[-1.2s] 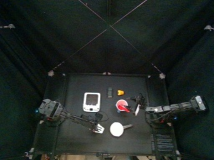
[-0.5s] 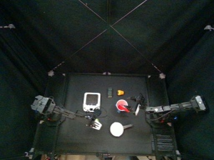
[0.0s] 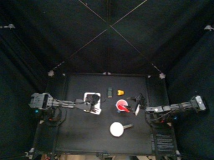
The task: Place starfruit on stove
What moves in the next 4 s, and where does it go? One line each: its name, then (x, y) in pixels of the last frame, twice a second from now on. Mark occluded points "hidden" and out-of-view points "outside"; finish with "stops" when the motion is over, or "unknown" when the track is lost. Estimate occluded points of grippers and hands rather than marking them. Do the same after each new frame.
robot's left gripper: (95, 110) (97, 101) (97, 101) (97, 101) (97, 103) (97, 104) (98, 104) (98, 104) (97, 105)

